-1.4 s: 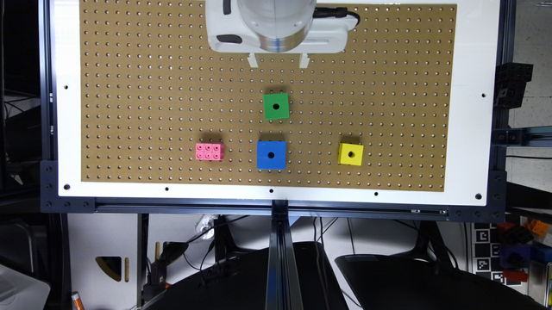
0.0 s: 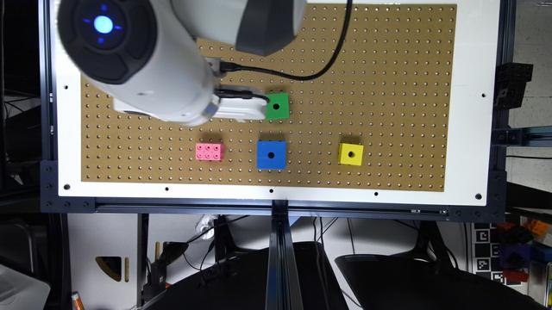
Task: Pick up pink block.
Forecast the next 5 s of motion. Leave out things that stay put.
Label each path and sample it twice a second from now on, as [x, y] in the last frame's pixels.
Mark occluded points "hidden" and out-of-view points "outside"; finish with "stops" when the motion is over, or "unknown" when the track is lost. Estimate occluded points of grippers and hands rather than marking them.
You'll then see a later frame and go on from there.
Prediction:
gripper: [215, 115] [186, 132] [187, 137] [198, 143] [203, 146] [208, 149] [213, 152] [213, 154] [212, 154] [210, 154] [204, 154]

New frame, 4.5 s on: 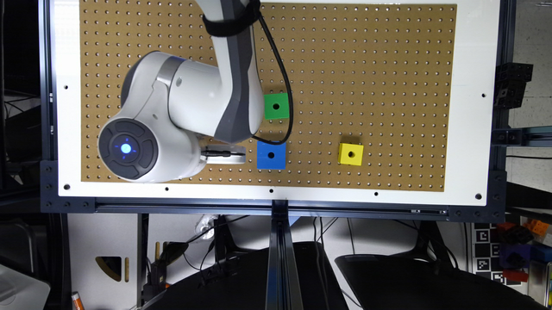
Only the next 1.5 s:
gripper: [210, 154] [204, 154] [191, 152] [186, 152]

